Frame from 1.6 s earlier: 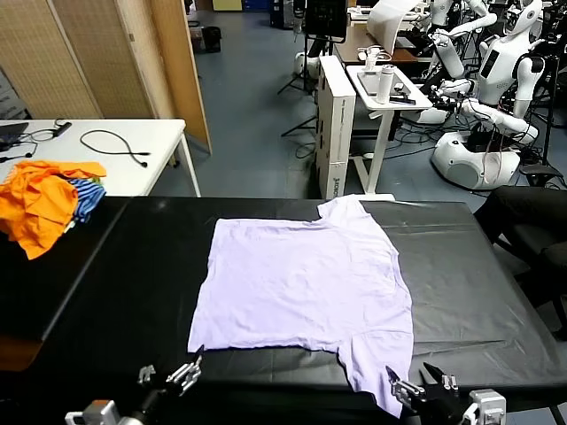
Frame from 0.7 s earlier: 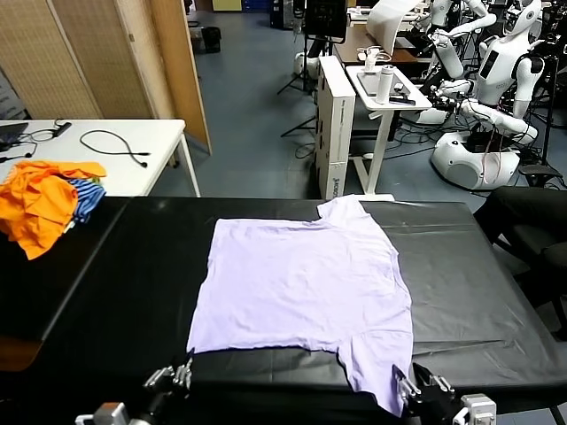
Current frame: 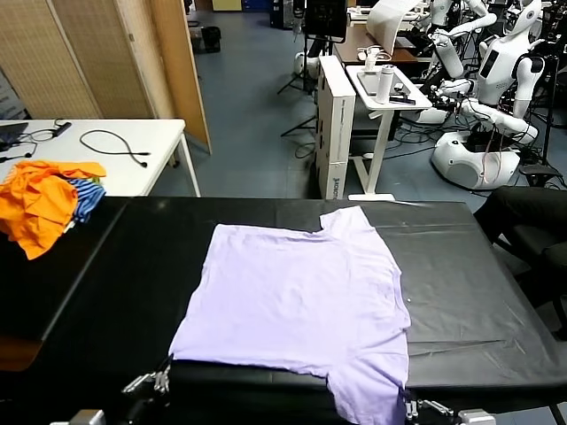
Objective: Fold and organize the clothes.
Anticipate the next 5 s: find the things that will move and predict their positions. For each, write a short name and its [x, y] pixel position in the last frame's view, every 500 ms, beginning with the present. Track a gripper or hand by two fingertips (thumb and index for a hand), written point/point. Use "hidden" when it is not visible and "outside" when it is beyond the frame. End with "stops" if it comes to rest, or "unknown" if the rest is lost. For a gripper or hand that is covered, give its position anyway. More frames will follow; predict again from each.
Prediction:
lavender T-shirt: [303, 310] [303, 292] [303, 277] [303, 273] [303, 274] [303, 274] [298, 282] [287, 297] [282, 304] stops
robot's left gripper: [173, 355]/[177, 355] [179, 317]/[182, 316] [195, 282]/[198, 282] [186, 288]/[202, 288] [177, 303]/[211, 304] [184, 311]/[212, 311] [187, 321]/[190, 321] [160, 346]/[164, 346] [139, 354]/[175, 351] [163, 284]/[197, 280] [179, 249]/[208, 246]
robot's right gripper: [391, 370]/[388, 370] [391, 313]/[388, 313] [386, 282]/[383, 283] [399, 294]/[374, 297] [411, 315]/[375, 320] [405, 320]/[385, 323] [391, 337]/[388, 337] [388, 349]/[385, 350] [405, 340]/[367, 352] [404, 245]/[370, 251] [384, 237]/[354, 242]

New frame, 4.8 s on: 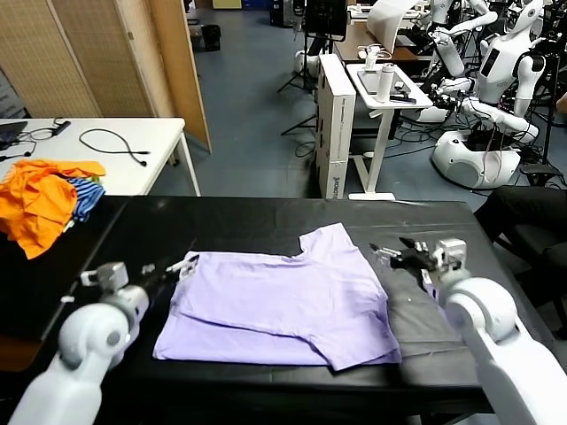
lavender T-shirt: [282, 305] [282, 305] [282, 305] [282, 305] [281, 305] [279, 305] [274, 302] [269, 309] [265, 314] [265, 319] [267, 323]
human hand: outside outside outside [565, 187]/[565, 196] [565, 213]/[561, 223] [560, 215]/[551, 222] [560, 216]/[551, 222] [557, 214]/[548, 222] stops
robot's left gripper: [174, 255]/[204, 251] [180, 249]/[208, 245] [180, 253]/[208, 250] [184, 256]/[209, 254] [196, 257]/[201, 257] [190, 248]/[194, 248] [183, 249]/[187, 249] [180, 247]/[184, 247] [175, 260]/[178, 260] [173, 269]/[177, 269] [164, 282]/[168, 283]
robot's right gripper: [391, 235]/[360, 240] [373, 237]/[344, 242] [363, 231]/[336, 237] [356, 237]/[338, 241] [348, 242]/[346, 242] [350, 235]/[347, 236] [360, 242]/[357, 242] [365, 277]/[362, 277] [365, 306]/[362, 307] [364, 323]/[361, 324] [363, 325]/[361, 326]

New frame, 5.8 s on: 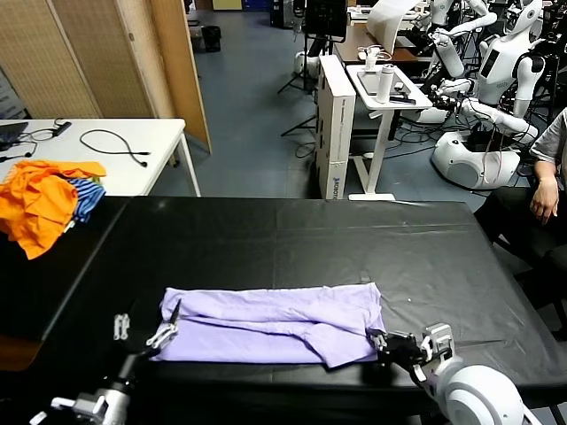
robot's left gripper: [139, 294]/[179, 301] [138, 291]/[176, 290] [155, 282]/[189, 282] [159, 290]/[192, 288] [158, 290]/[191, 288] [167, 294]/[191, 291] [182, 295]/[185, 294] [187, 278]/[194, 277] [158, 280]/[190, 275] [164, 298]/[194, 291] [168, 307]/[198, 299]
robot's right gripper: [362, 330]/[359, 331] [378, 318]/[348, 329] [391, 285]/[357, 291] [389, 279]/[357, 281] [382, 283]/[351, 284] [378, 284]/[353, 284] [368, 283]/[365, 283] [380, 277]/[363, 278] [401, 278]/[369, 281] stops

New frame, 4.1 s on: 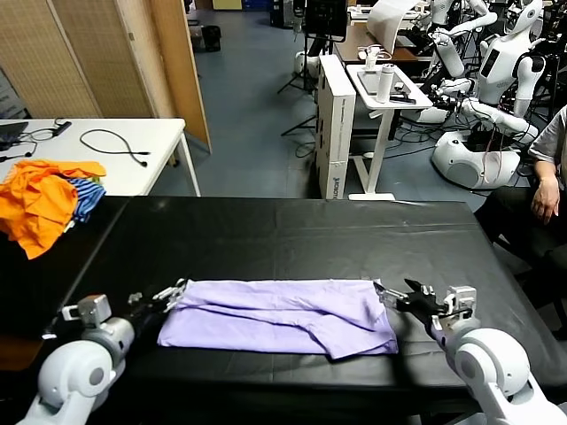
lavender T-shirt: [278, 317] [277, 317] [276, 317] [276, 317] [227, 308] [218, 305] [236, 306] [243, 306] [246, 307] [251, 309] [252, 310]
robot's left gripper: [160, 285]/[191, 280] [165, 300]/[195, 293] [169, 307]/[199, 300] [185, 304]/[189, 303] [128, 279]/[133, 280] [157, 280]/[162, 280] [229, 282]/[233, 282] [253, 284]/[257, 284] [269, 290]/[273, 289] [278, 289]/[310, 287] [216, 266]/[250, 265]
robot's right gripper: [402, 279]/[369, 282] [406, 279]/[372, 283] [404, 277]/[371, 281] [404, 277]/[370, 280] [399, 283]/[366, 285] [404, 290]/[371, 291] [411, 302]/[376, 303] [410, 306]/[375, 307] [404, 306]/[370, 307] [381, 299]/[348, 305] [332, 282]/[301, 294]

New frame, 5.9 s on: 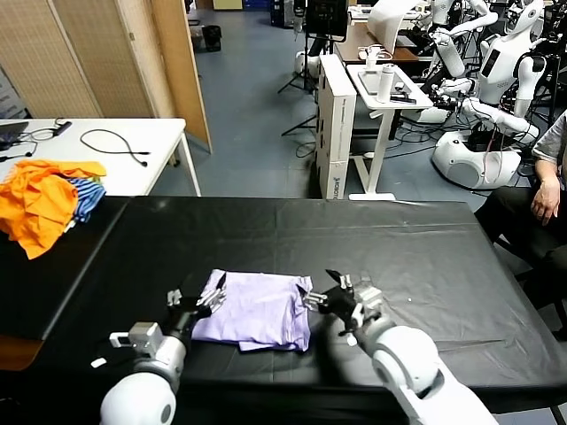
lavender T-shirt: [252, 310] [252, 310] [252, 310] [249, 309] [227, 306] [182, 300] [154, 298] [207, 310] [218, 313] [225, 311] [256, 303]
human hand: [556, 213]/[544, 224] [556, 213]/[545, 224] [557, 211]/[548, 218] [558, 209]/[551, 213] [555, 209]/[547, 213] [546, 211]/[536, 216] [538, 213]/[527, 218] [537, 215]/[525, 221] [537, 213]/[526, 220] stops
robot's left gripper: [195, 276]/[230, 275] [191, 283]/[221, 280] [195, 294]/[222, 288] [209, 295]/[220, 291] [183, 289]/[187, 288] [68, 257]/[75, 257] [187, 288]/[192, 288] [259, 297]/[274, 297] [203, 263]/[241, 264] [170, 261]/[210, 261] [157, 266]/[197, 263]
robot's right gripper: [323, 270]/[292, 286] [359, 268]/[326, 277] [367, 269]/[333, 278] [368, 269]/[334, 278] [371, 270]/[338, 278] [367, 271]/[334, 279] [369, 276]/[336, 284] [349, 294]/[319, 299] [312, 303]/[284, 309] [272, 310]/[250, 314] [300, 303]/[298, 304]

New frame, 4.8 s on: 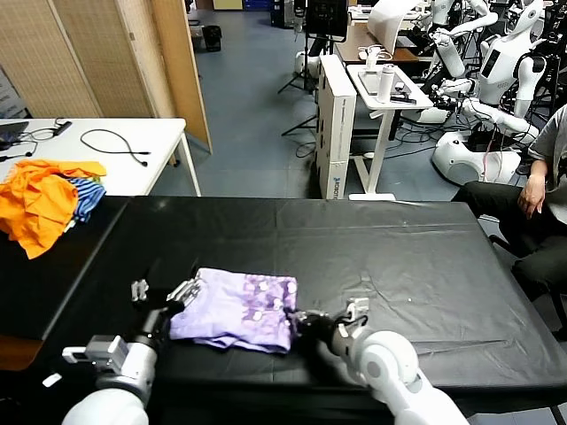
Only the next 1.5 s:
lavender T-shirt: [235, 310] [278, 296] stops
human hand: [540, 212]/[529, 218] [537, 204]/[526, 209] [523, 172]/[515, 174] outside
robot's left gripper: [162, 263]/[203, 262] [155, 267]/[195, 263] [150, 267]/[189, 264] [141, 293]/[182, 291]
robot's right gripper: [277, 311]/[273, 311] [323, 287]/[318, 288] [368, 270]/[337, 283] [387, 287]/[350, 299]

